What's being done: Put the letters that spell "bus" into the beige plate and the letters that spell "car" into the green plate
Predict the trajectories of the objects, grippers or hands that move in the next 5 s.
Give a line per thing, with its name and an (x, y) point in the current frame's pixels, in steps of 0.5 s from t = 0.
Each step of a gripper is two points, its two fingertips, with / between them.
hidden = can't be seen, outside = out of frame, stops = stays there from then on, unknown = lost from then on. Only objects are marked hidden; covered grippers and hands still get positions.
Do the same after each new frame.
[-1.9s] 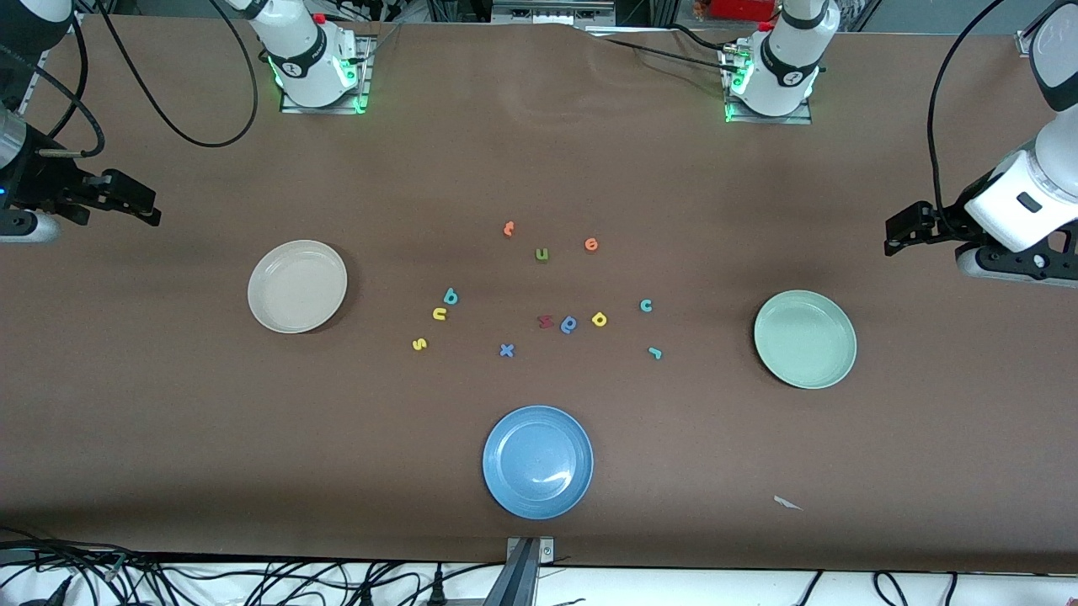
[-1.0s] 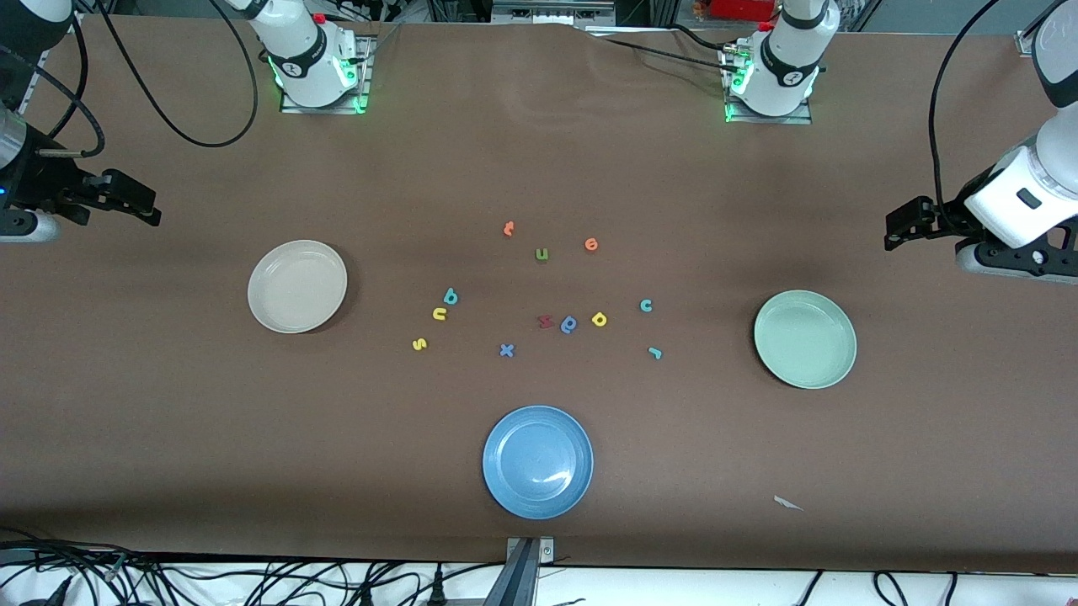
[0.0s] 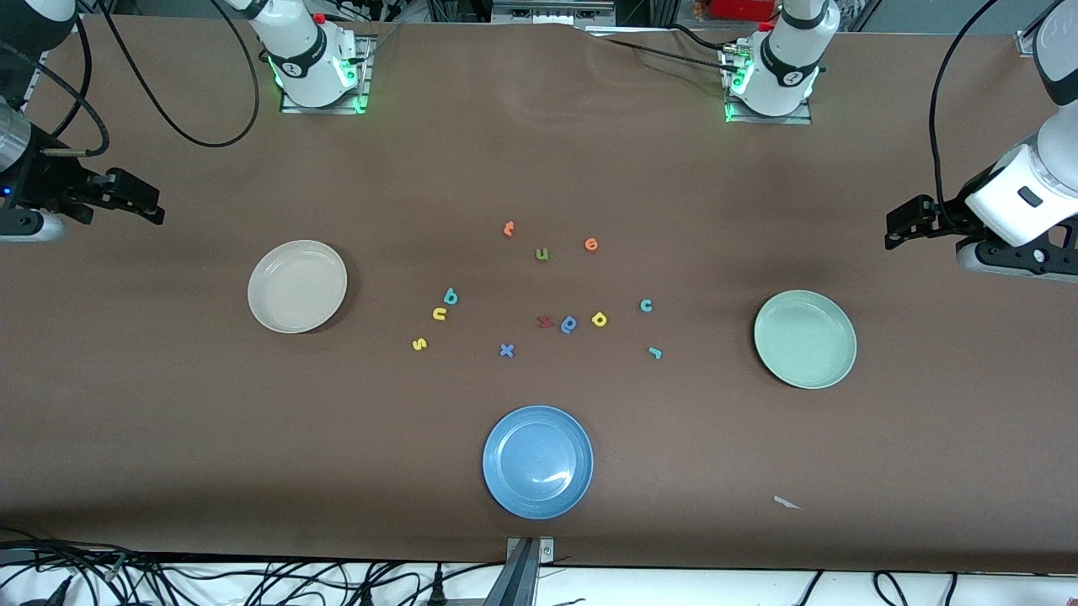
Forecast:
robot's right gripper: (95, 218)/(159, 219) (95, 218)/(160, 218) (95, 218)/(160, 218) (96, 218)/(160, 218) (95, 219)/(160, 219) (94, 221)/(159, 221) (93, 222)/(158, 222) (94, 223)/(159, 223) (98, 225)/(162, 225) (99, 224)/(163, 225) (142, 238)/(200, 238)

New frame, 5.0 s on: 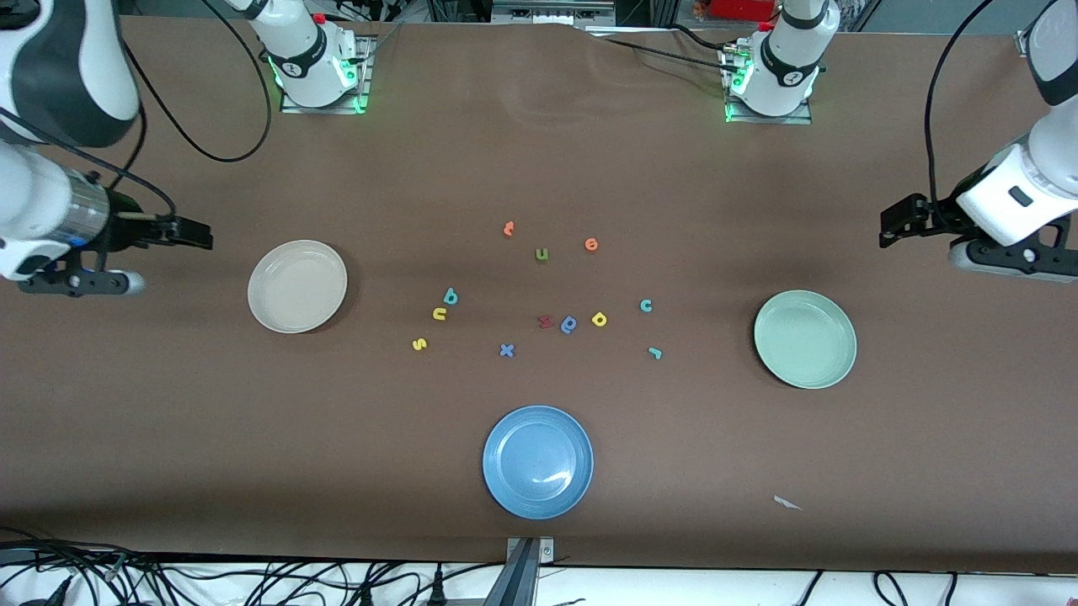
yellow letter s: (440, 313) (440, 313) (440, 313) hidden hidden hidden hidden hidden hidden hidden (300, 261)
robot's left gripper: (883, 242)/(948, 250) (784, 275)/(842, 283) (675, 308)/(725, 311) (630, 302)/(675, 305) (623, 304)/(663, 307) (627, 304)/(658, 307) (633, 305)/(648, 306) (638, 308)/(649, 309) (711, 331)/(723, 333) (802, 344)/(814, 348) (761, 340)/(801, 348)
robot's right gripper: (149, 241)/(207, 242) (262, 274)/(313, 287) (394, 294)/(422, 322) (427, 300)/(444, 326) (437, 307)/(445, 320) (414, 317)/(422, 328) (309, 295)/(321, 304) (288, 264)/(305, 275) (288, 282)/(329, 304) (364, 313)/(393, 330) (402, 335)/(423, 348)

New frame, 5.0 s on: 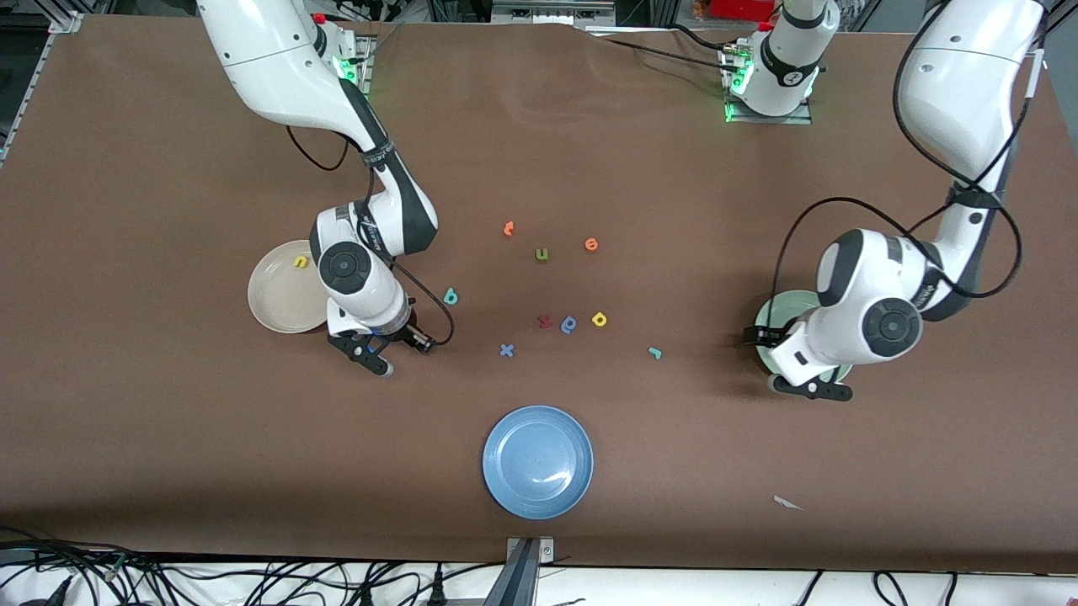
teal letter r: (655, 352) (655, 352) hidden hidden hidden hidden hidden hidden hidden hidden (793, 369)
robot's left gripper: (751, 339)/(794, 346) (668, 354)/(709, 338) (634, 367)/(664, 342) (638, 367)/(662, 345) (638, 363)/(659, 344) (645, 358)/(655, 349) (649, 355)/(655, 350) (707, 360)/(715, 357) (797, 361)/(807, 362) (773, 355)/(808, 360) (672, 351)/(717, 348)
robot's right gripper: (403, 336)/(423, 349) (409, 337)/(429, 350) (416, 341)/(426, 347) (354, 324)/(365, 330) (295, 276)/(307, 281) (298, 269)/(321, 277) (327, 272)/(370, 285) (413, 284)/(453, 295) (432, 296)/(457, 303) (438, 297)/(458, 302) (444, 300)/(456, 303)

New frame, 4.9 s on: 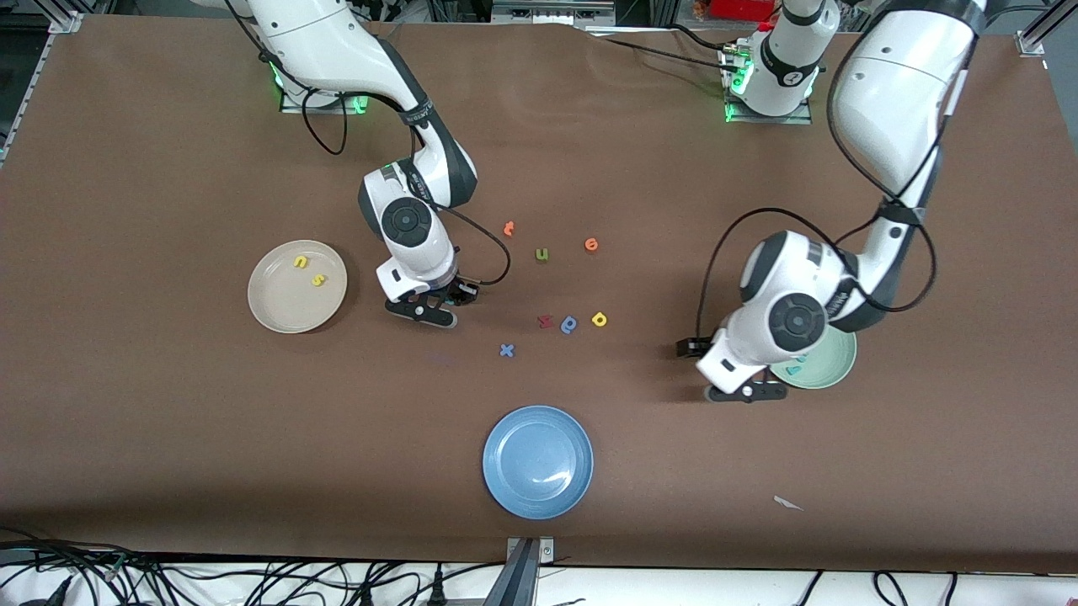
yellow letter a: (600, 318) (600, 318) hidden hidden hidden hidden hidden hidden hidden hidden (790, 337)
robot's left gripper: (689, 351)/(735, 350) (607, 341)/(650, 334) (590, 331)/(628, 324) (586, 323)/(617, 317) (594, 323)/(612, 319) (597, 322)/(611, 319) (666, 330)/(681, 329) (783, 338)/(799, 341) (791, 339)/(835, 350) (821, 334)/(876, 338) (913, 272)/(978, 280)
robot's right gripper: (445, 299)/(457, 302) (403, 309)/(416, 313) (299, 297)/(312, 300) (265, 294)/(301, 302) (240, 285)/(291, 294) (175, 277)/(234, 287) (158, 250)/(219, 255) (121, 225)/(181, 231) (91, 195)/(155, 201) (100, 213)/(162, 218) (105, 211)/(168, 216)

